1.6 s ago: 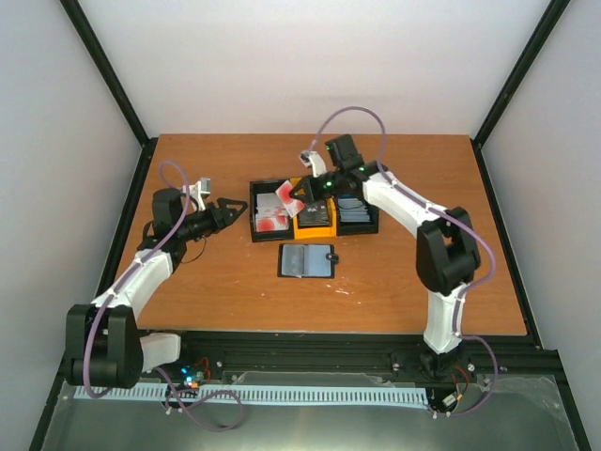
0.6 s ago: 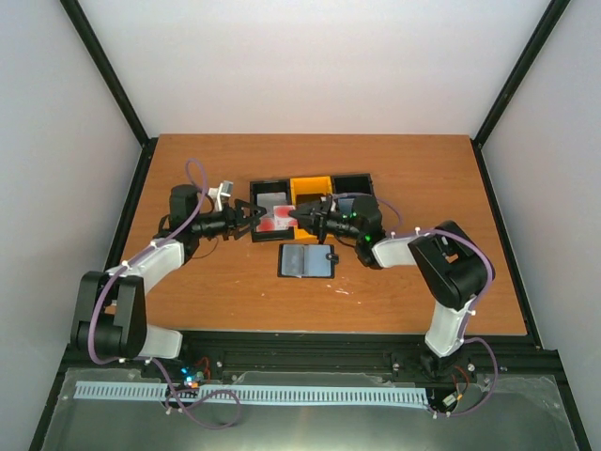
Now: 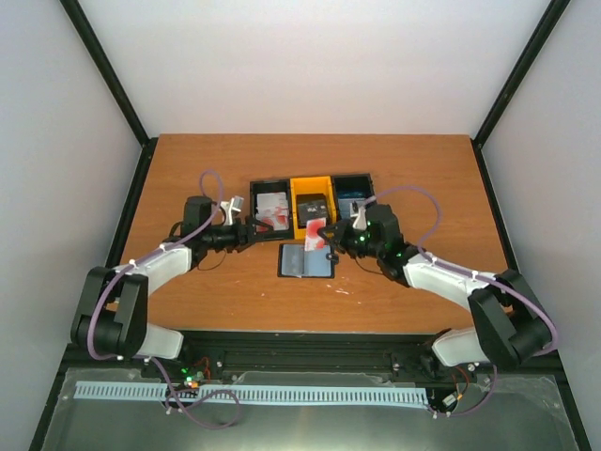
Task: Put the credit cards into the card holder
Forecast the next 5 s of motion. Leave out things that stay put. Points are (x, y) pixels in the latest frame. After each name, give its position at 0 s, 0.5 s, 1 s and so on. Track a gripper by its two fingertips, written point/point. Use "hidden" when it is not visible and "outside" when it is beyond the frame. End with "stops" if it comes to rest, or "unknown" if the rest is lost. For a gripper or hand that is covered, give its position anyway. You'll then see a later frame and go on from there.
red and white credit card: (316, 234) (313, 243) (311, 253) (307, 258) (303, 261) (299, 262) (297, 263) (304, 262) (305, 262) (300, 263) (295, 265)
robot's left gripper: (263, 236)/(273, 229) (269, 256)/(277, 251) (269, 259)/(275, 255) (272, 258)/(277, 255) (274, 262)/(278, 260) stops
robot's right gripper: (318, 231)/(319, 232) (322, 255)/(322, 256) (316, 253)/(316, 254) (311, 252)/(312, 253) (304, 257)/(305, 257) (298, 259)/(299, 259) (294, 256)/(302, 260) (299, 256)/(312, 261) (303, 258)/(318, 262) (294, 258)/(308, 261) (285, 261)/(300, 264)

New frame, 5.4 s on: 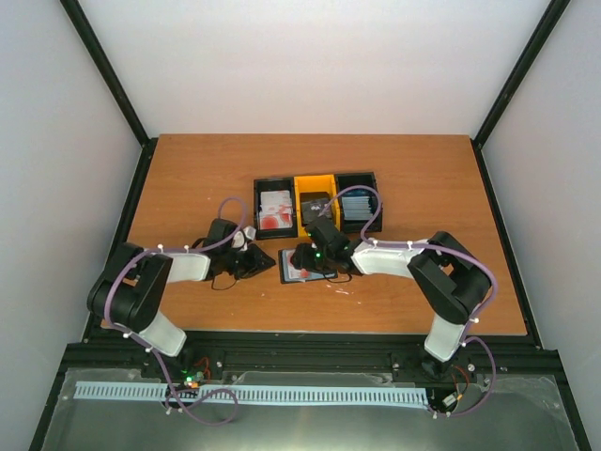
robot's left gripper: (271, 265)/(275, 263) (278, 269)/(281, 267) (277, 266)/(280, 264) (245, 228)/(254, 224) (228, 226)/(241, 218) (228, 238)/(241, 225) (252, 250)/(263, 242) (259, 259)/(269, 251) stops
robot's right gripper: (291, 260)/(307, 263) (291, 265)/(305, 266) (292, 264)/(306, 265) (285, 216)/(298, 211) (276, 201)/(287, 193) (272, 203)/(281, 196) (305, 246)/(316, 246) (317, 261)/(329, 263) (321, 258)/(334, 260) (317, 259)/(330, 262) (312, 258)/(326, 260)

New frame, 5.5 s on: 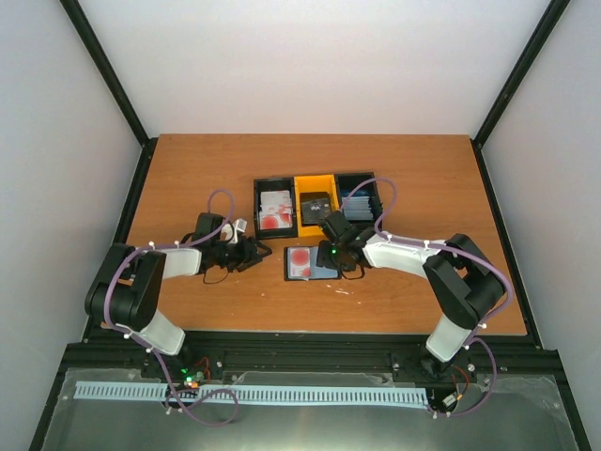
robot's left gripper: (262, 259)/(271, 252) (271, 256)/(277, 251) (270, 259)/(278, 254) (268, 254)/(274, 250) (263, 249)/(270, 246) (268, 245)/(275, 242) (241, 221)/(256, 215) (229, 230)/(241, 219) (232, 236)/(243, 225) stops
robot's right gripper: (318, 258)/(333, 261) (304, 258)/(318, 261) (292, 256)/(307, 260) (284, 253)/(298, 256) (282, 255)/(296, 258) (292, 250)/(307, 252) (297, 201)/(312, 197) (260, 207)/(269, 198) (267, 223)/(273, 212) (269, 227)/(274, 214) (270, 222)/(273, 216)

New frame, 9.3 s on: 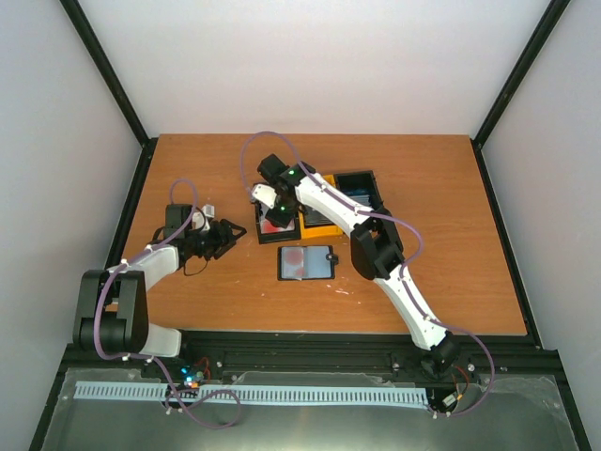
robot's right gripper: (275, 226)/(281, 216) (273, 229)/(279, 219) (276, 231)/(281, 222) (276, 228)/(279, 224) (276, 234)/(279, 228) (278, 232)/(279, 227) (277, 238)/(278, 232) (277, 238)/(279, 231) (280, 237)/(283, 232) (281, 234)/(281, 233) (279, 231)/(279, 230)

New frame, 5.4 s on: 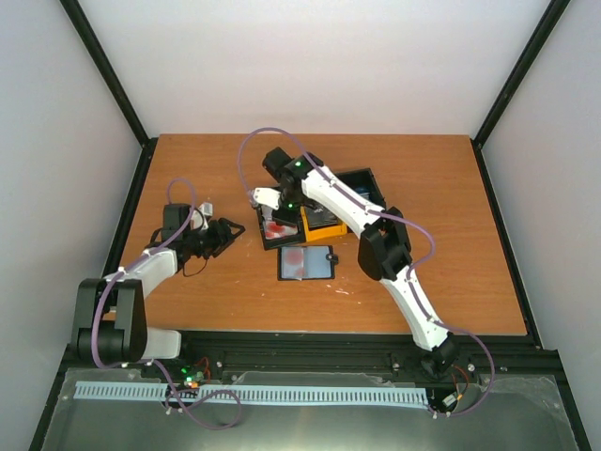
red and white credit card: (280, 225) (281, 218) (280, 189) (285, 197) (287, 200) (278, 192) (270, 195) (268, 196) (272, 200) (295, 220) (321, 243)
robot's left gripper: (233, 239)/(243, 228) (233, 233)/(243, 223) (235, 222)/(244, 214) (243, 217)/(252, 208) (259, 213)/(266, 204) (267, 208)/(270, 197) (269, 202)/(270, 198) (269, 198)/(269, 198) (268, 205)/(268, 204) (258, 217)/(267, 208) (265, 255)/(279, 248)
robot's right gripper: (280, 225)/(280, 224) (282, 215)/(282, 215) (282, 187)/(283, 186) (292, 197)/(292, 197) (294, 201)/(295, 202) (286, 193)/(286, 194) (278, 197)/(279, 197) (277, 196)/(281, 202) (274, 209)/(274, 209) (296, 225)/(297, 226) (327, 256)/(327, 256)

